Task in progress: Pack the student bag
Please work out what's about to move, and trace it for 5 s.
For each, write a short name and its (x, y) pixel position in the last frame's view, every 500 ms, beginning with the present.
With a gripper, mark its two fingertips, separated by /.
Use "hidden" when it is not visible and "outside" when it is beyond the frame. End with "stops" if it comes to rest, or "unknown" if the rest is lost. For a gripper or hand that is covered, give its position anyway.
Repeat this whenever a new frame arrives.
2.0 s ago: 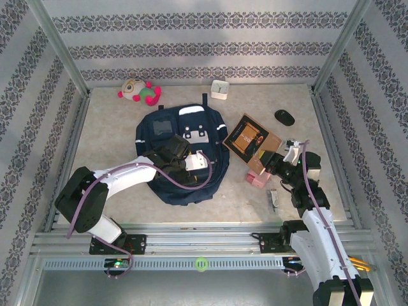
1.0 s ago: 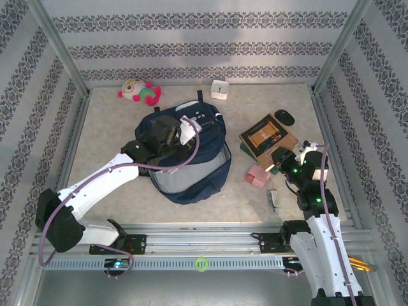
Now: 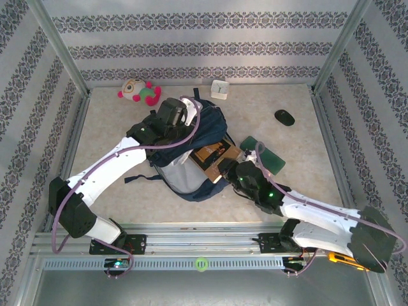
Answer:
navy blue backpack: (189, 149) (189, 149) (190, 149) (190, 148) (189, 147) (189, 148) (189, 148) (188, 148) (187, 147) (187, 147) (191, 133)
brown and black book: (214, 155) hidden hidden hidden (191, 140) hidden hidden hidden hidden hidden hidden
robot's left gripper: (194, 124)/(194, 124) (195, 123)/(195, 123) (195, 123)/(195, 123) (194, 122)/(194, 122) (192, 121)/(192, 121) (193, 128)/(193, 128) (193, 148)/(203, 155) (151, 130)/(168, 129) (136, 138)/(153, 134) (137, 137)/(155, 136) (149, 149)/(162, 152)
robot's right gripper: (220, 162)/(221, 163) (203, 151)/(204, 152) (188, 141)/(189, 142) (190, 139)/(192, 145) (196, 142)/(200, 154) (208, 150)/(214, 161) (233, 151)/(244, 159) (194, 175)/(204, 161) (184, 195)/(186, 178) (186, 185)/(186, 184) (203, 155)/(203, 155)

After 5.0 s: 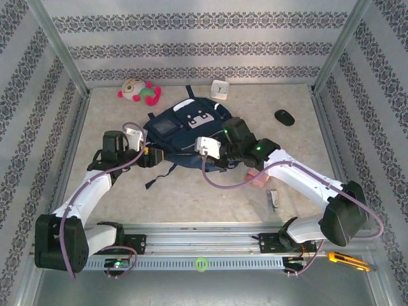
navy blue backpack: (191, 133) (193, 130) (194, 127) (193, 128) (190, 130) (190, 131) (194, 135) (195, 139) (191, 140) (186, 142) (186, 142)
robot's left gripper: (149, 149)/(162, 152) (151, 152)/(162, 154) (155, 151)/(165, 154) (165, 153)/(165, 153) (177, 157)/(177, 157) (193, 162)/(194, 164) (177, 150)/(182, 170) (185, 156)/(186, 164) (181, 170)/(181, 170) (183, 169)/(183, 169) (185, 168)/(185, 168)
robot's right gripper: (203, 155)/(203, 155) (205, 149)/(205, 149) (207, 138)/(207, 137) (207, 138)/(207, 138) (200, 144)/(200, 144) (196, 149)/(197, 149) (208, 159)/(208, 159) (209, 163)/(209, 163) (212, 161)/(213, 153) (210, 169)/(219, 163) (200, 168)/(211, 169)

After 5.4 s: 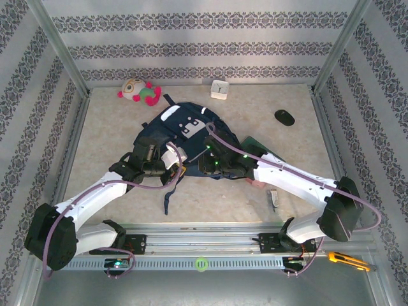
navy blue backpack: (187, 142) (187, 142) (187, 142) (187, 142) (185, 142) (181, 146) (177, 151) stops
robot's left gripper: (185, 169)/(185, 169) (185, 168)/(185, 168) (185, 169)/(185, 169) (185, 168)/(185, 168) (183, 169)/(183, 169) (167, 169)/(171, 176) (187, 174)/(190, 189) (185, 183)/(185, 183) (172, 178)/(175, 189) (193, 178)/(197, 187) (172, 183)/(173, 186)
robot's right gripper: (202, 165)/(206, 165) (209, 164)/(209, 164) (205, 166)/(210, 166) (199, 164)/(206, 165) (212, 164)/(212, 164) (206, 176)/(206, 176) (199, 187)/(200, 187) (206, 182)/(206, 182) (208, 184)/(208, 184) (207, 184)/(207, 184) (211, 180)/(211, 180)

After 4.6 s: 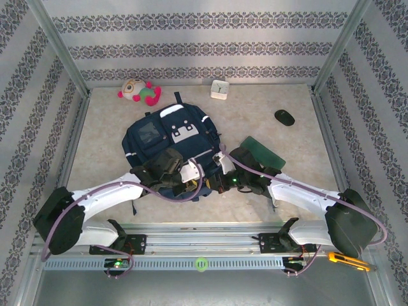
navy blue backpack: (173, 152) (174, 152) (173, 152) (169, 156) (165, 159) (164, 160) (164, 160) (166, 162) (168, 164) stops
robot's left gripper: (194, 179)/(195, 184) (171, 181)/(172, 191) (199, 174)/(203, 186) (193, 182)/(193, 183) (157, 188)/(157, 191) (178, 179)/(182, 196) (181, 190)/(181, 190) (178, 192)/(178, 192) (185, 169)/(190, 194) (174, 173)/(175, 197) (176, 180)/(176, 180)
robot's right gripper: (208, 183)/(208, 183) (209, 181)/(209, 181) (209, 182)/(210, 182) (214, 177)/(214, 177) (199, 187)/(199, 187) (197, 189)/(197, 189) (208, 173)/(208, 173) (211, 162)/(211, 162) (219, 159)/(227, 158) (213, 178)/(222, 177) (208, 181)/(217, 180)

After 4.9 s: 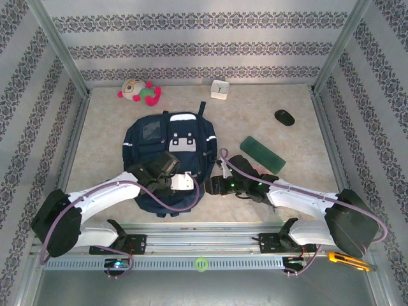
navy blue backpack: (170, 163) (171, 162) (172, 162) (173, 161) (175, 160) (173, 165) (171, 171) (170, 171) (171, 170) (173, 167) (175, 164)
robot's left gripper: (176, 182)/(176, 185) (171, 168)/(171, 168) (168, 161)/(168, 161) (174, 156)/(174, 156) (177, 155)/(177, 155) (170, 164)/(170, 164) (166, 174)/(166, 174) (166, 175)/(166, 175) (166, 174)/(166, 174) (167, 172)/(167, 172) (172, 166)/(172, 166)
robot's right gripper: (205, 186)/(214, 184) (213, 172)/(223, 169) (206, 174)/(213, 163) (175, 207)/(176, 191) (182, 207)/(184, 199) (196, 194)/(199, 179) (216, 165)/(222, 154) (208, 161)/(211, 149) (208, 167)/(209, 162) (208, 164)/(208, 164) (210, 165)/(210, 165)

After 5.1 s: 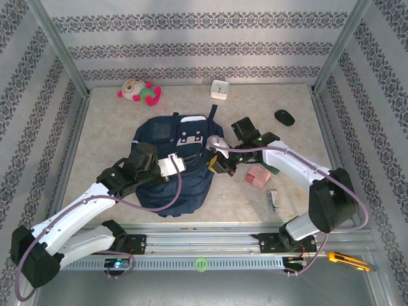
navy blue backpack: (175, 164) (179, 161) (181, 159) (181, 158) (181, 158) (184, 157) (188, 152) (187, 147) (184, 146) stops
robot's left gripper: (173, 165)/(173, 165) (184, 165)/(184, 165) (188, 164)/(188, 164) (187, 162)/(187, 162) (188, 163)/(188, 163) (184, 159)/(186, 162) (170, 147)/(177, 153) (155, 157)/(166, 160) (174, 171)/(184, 172) (171, 164)/(176, 164) (175, 165)/(177, 165)
robot's right gripper: (209, 169)/(209, 169) (202, 182)/(202, 182) (195, 183)/(196, 183) (207, 167)/(214, 168) (201, 159)/(207, 163) (202, 158)/(202, 158) (194, 153)/(194, 154) (188, 149)/(188, 149) (185, 147)/(185, 147) stops

